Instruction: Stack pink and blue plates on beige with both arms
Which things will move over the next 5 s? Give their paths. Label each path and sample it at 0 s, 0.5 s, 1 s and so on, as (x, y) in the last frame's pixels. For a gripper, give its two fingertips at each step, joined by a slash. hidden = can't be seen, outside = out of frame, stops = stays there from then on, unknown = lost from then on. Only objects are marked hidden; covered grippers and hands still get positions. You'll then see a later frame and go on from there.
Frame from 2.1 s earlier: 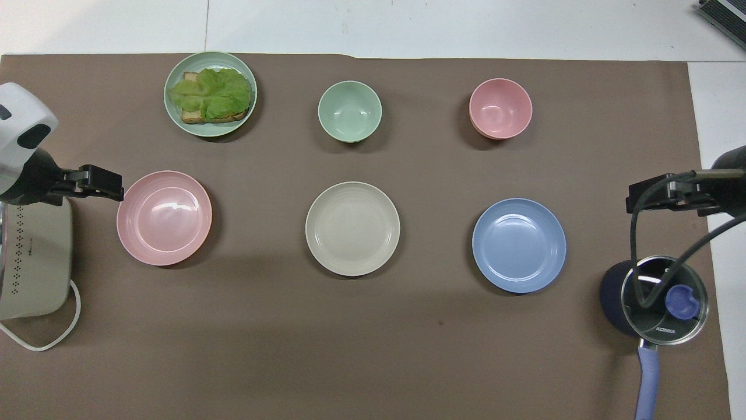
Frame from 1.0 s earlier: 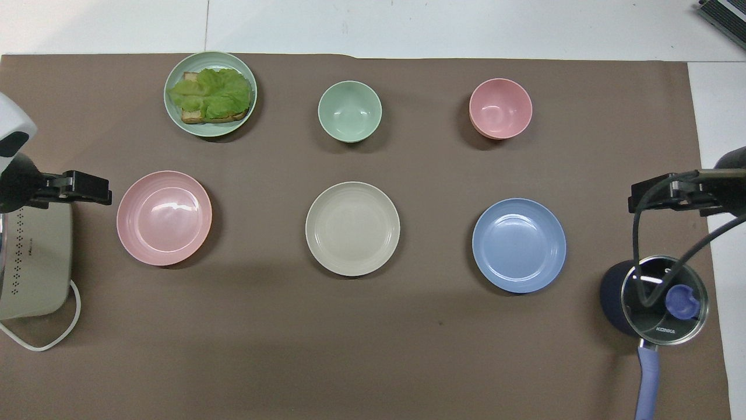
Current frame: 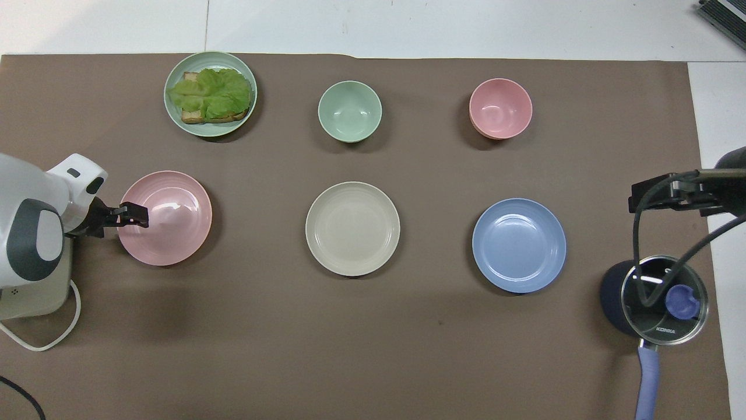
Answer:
pink plate: (164, 217) (168, 216) (172, 216) (186, 219) (229, 211) (335, 218) (347, 226) stops
robot's left gripper: (143, 221)/(101, 231) (144, 231)/(122, 238) (133, 232)/(128, 234) (138, 234)/(135, 235) (182, 228)/(179, 230) (295, 237)/(293, 238) (300, 234)/(290, 239) (310, 223)/(272, 242) (232, 195)/(186, 208) (134, 191)/(77, 192) (124, 177)/(64, 176)
robot's right gripper: (702, 208)/(635, 205) (703, 208)/(635, 205) (704, 208)/(637, 204) (706, 208)/(638, 204) (706, 208)/(639, 204) (706, 208)/(639, 204) (706, 208)/(639, 204) (706, 208)/(639, 204) (705, 208)/(638, 204) (666, 220)/(610, 217) (611, 237)/(569, 232)

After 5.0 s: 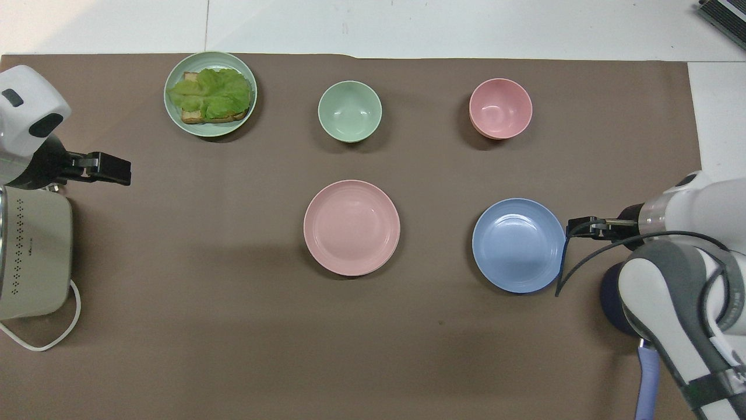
blue plate: (519, 245) (519, 245) (518, 245) (514, 239) (482, 218) (394, 218) (354, 228) stops
robot's right gripper: (612, 236)/(570, 231) (591, 243)/(559, 237) (575, 252)/(550, 247) (561, 247)/(559, 247) (535, 222)/(533, 222) (440, 222)/(438, 222) (402, 236)/(400, 235) (398, 235)/(396, 235) (407, 233)/(386, 229) (470, 205)/(429, 193) (613, 203)/(565, 194)

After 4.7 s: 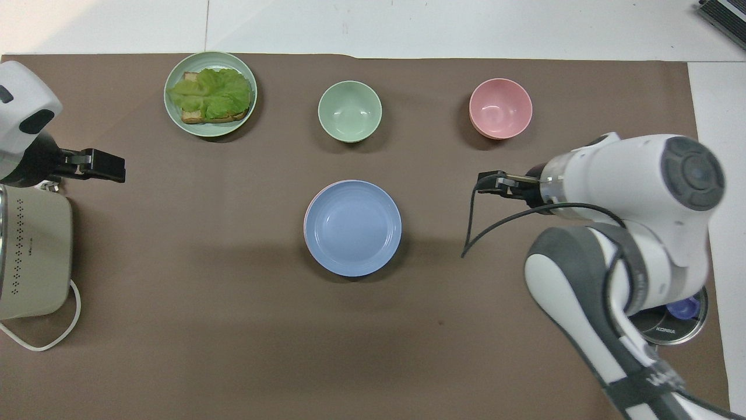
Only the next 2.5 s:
robot's right gripper: (529, 198)/(485, 187) (655, 210)/(602, 201) (712, 202)/(646, 195) (703, 196)/(637, 190) (700, 206)/(634, 200) (699, 210)/(633, 205)

